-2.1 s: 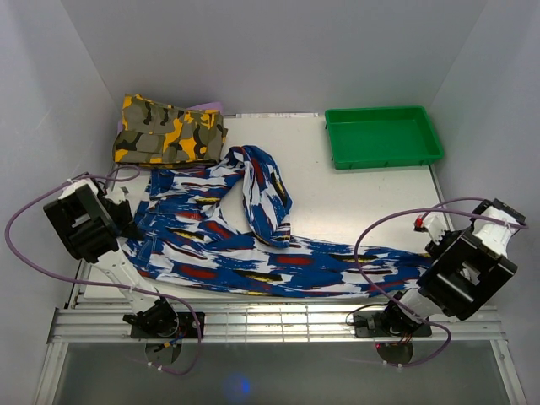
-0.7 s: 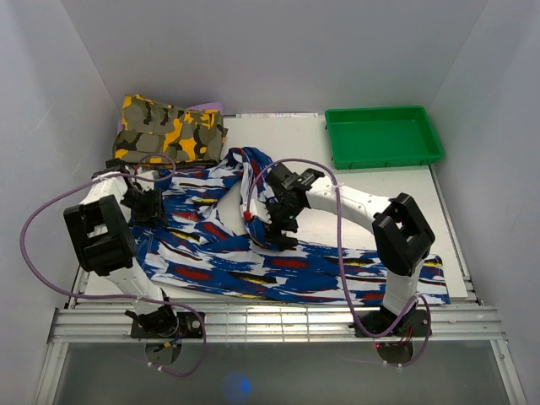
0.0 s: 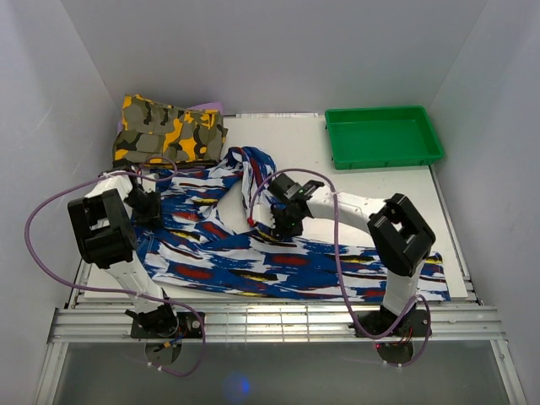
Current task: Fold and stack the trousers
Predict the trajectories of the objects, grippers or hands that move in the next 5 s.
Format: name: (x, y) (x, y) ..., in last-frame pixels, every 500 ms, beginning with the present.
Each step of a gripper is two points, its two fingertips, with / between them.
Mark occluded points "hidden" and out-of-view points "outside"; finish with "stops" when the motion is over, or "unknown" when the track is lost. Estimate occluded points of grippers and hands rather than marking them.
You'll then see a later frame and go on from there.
blue patterned trousers: (255, 242) (252, 245) (252, 256) stops
robot's left gripper: (154, 229)/(163, 228) (143, 236)/(143, 236) (134, 240)/(134, 240) (136, 197)/(146, 197) (220, 180)/(224, 188) (229, 206)/(229, 211) (229, 208)/(229, 208) (209, 192)/(209, 192) (211, 195)/(211, 195) (207, 192)/(207, 192) (190, 200)/(190, 200)
robot's right gripper: (287, 235)/(287, 235) (374, 193)/(374, 193) (424, 174)/(425, 174) (410, 189)/(422, 180) (395, 218)/(406, 205) (384, 211)/(389, 204) (390, 200)/(390, 200) (401, 198)/(406, 191) (378, 222)/(382, 210) (387, 200)/(387, 200) (411, 212)/(411, 212)

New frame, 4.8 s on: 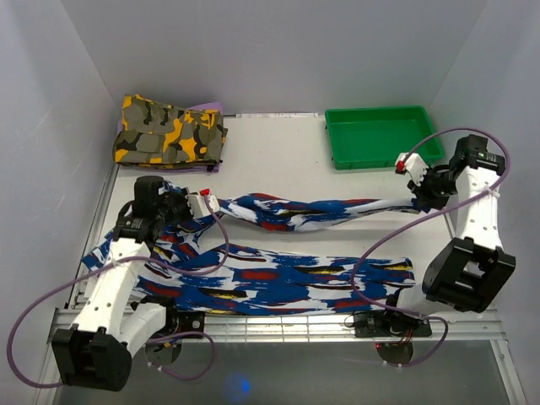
blue patterned trousers: (249, 257) (249, 253) (246, 250) (246, 249) (247, 248) (249, 247) (252, 243) stops
robot's left gripper: (193, 202)/(193, 202) (195, 186)/(195, 186) (203, 184)/(203, 184) (205, 171)/(205, 171) (200, 182)/(200, 182) (191, 180)/(192, 180) (187, 164)/(206, 170) (184, 181)/(200, 191) (209, 202)/(219, 211) (212, 240)/(212, 241) (215, 208)/(221, 217)
robot's right gripper: (417, 204)/(417, 204) (405, 206)/(406, 206) (412, 202)/(424, 191) (399, 215)/(407, 203) (408, 223)/(417, 210) (428, 216)/(438, 204) (391, 202)/(397, 189) (385, 168)/(387, 165) (382, 194)/(386, 188) (391, 203)/(391, 203) (398, 210)/(405, 197)

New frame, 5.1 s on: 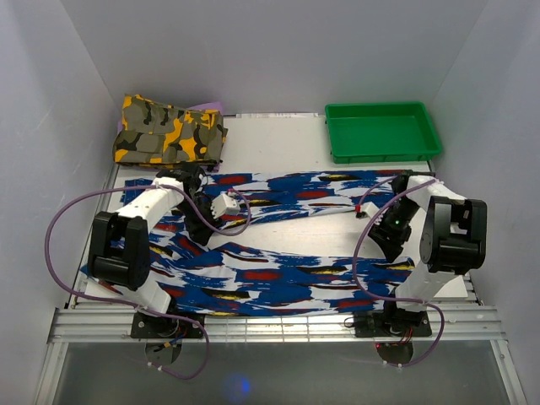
robot's left gripper: (204, 234)/(206, 244) (200, 246)/(200, 248) (191, 228)/(191, 228) (197, 220)/(197, 221) (198, 198)/(204, 207) (206, 212)/(208, 216) (206, 213)/(206, 213) (206, 177)/(215, 190) (209, 179)/(220, 183) stops
robot's right gripper: (389, 262)/(394, 251) (397, 268)/(397, 267) (406, 243)/(406, 243) (412, 253)/(413, 251) (401, 195)/(406, 186) (391, 209)/(392, 205) (400, 212)/(400, 212) (375, 175)/(379, 166) (274, 180)/(274, 175) (229, 211)/(229, 204) (209, 220)/(210, 213)

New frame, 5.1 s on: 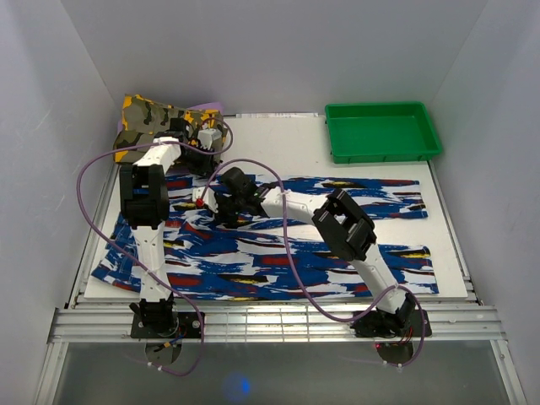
blue patterned trousers: (259, 239) (259, 241) (259, 241) (259, 241) (259, 241) (260, 241) (263, 238) (268, 234) (271, 235) stops
robot's left gripper: (214, 179)/(216, 180) (214, 180)/(214, 180) (213, 180)/(219, 181) (211, 192)/(217, 194) (202, 162)/(216, 167) (157, 200)/(171, 202) (162, 236)/(173, 236) (153, 191)/(163, 194) (156, 212)/(165, 214) (141, 174)/(159, 182) (139, 153)/(153, 165)
robot's right gripper: (214, 222)/(214, 222) (213, 230)/(213, 230) (243, 198)/(245, 192) (278, 215)/(279, 211) (305, 217)/(314, 196) (370, 270)/(374, 255) (392, 255)/(398, 241) (380, 195)/(387, 184) (387, 209)/(393, 199) (397, 193)/(409, 174) (405, 188)/(414, 172)

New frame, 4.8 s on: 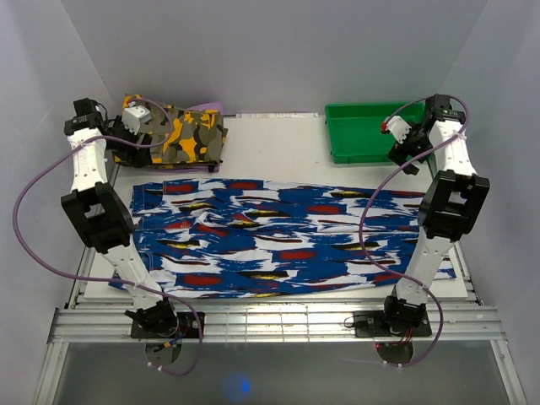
blue patterned trousers: (273, 238) (273, 238) (273, 238) (273, 236) (266, 228) (262, 240) (263, 247) (268, 222) (269, 229) stops
robot's left gripper: (134, 150)/(152, 163) (140, 156)/(153, 169) (147, 176)/(154, 188) (155, 186)/(155, 186) (149, 171)/(149, 171) (123, 195)/(123, 195) (136, 248)/(136, 248) (141, 216)/(141, 216) (138, 216)/(138, 216) (145, 252)/(146, 252) (124, 222)/(145, 229)
robot's right gripper: (406, 173)/(418, 153) (404, 193)/(412, 177) (403, 198)/(407, 189) (406, 195)/(406, 195) (414, 177)/(414, 177) (432, 222)/(432, 222) (418, 278)/(418, 278) (426, 223)/(426, 223) (444, 229)/(444, 229) (436, 247)/(437, 245) (409, 205)/(414, 182)

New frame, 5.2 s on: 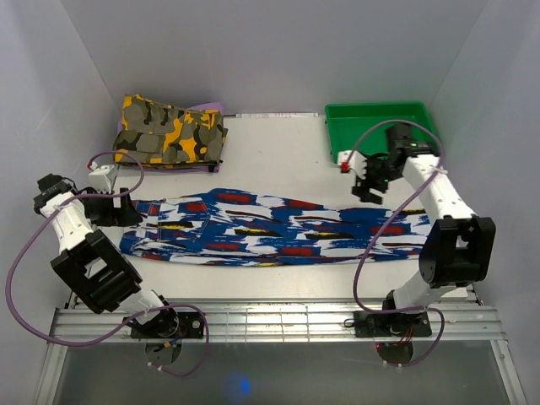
blue patterned trousers: (273, 230) (273, 230) (273, 230) (273, 230) (274, 232) (275, 236) (276, 238) (275, 238) (277, 241) (281, 247) (282, 244)
robot's left gripper: (121, 217)/(142, 218) (135, 235)/(151, 222) (138, 229)/(153, 217) (136, 201)/(152, 192) (133, 200)/(151, 192) (132, 204)/(151, 196) (132, 206)/(151, 198) (132, 207)/(151, 199) (133, 211)/(152, 203) (132, 217)/(151, 209) (162, 186)/(177, 185)
robot's right gripper: (361, 200)/(363, 179) (248, 207)/(247, 197) (224, 258)/(221, 245) (226, 252)/(225, 250) (213, 235)/(213, 235) (230, 257)/(230, 252) (232, 257)/(231, 244) (231, 247)/(231, 247) (240, 267)/(240, 267) (242, 272)/(242, 272) (242, 276)/(239, 258)

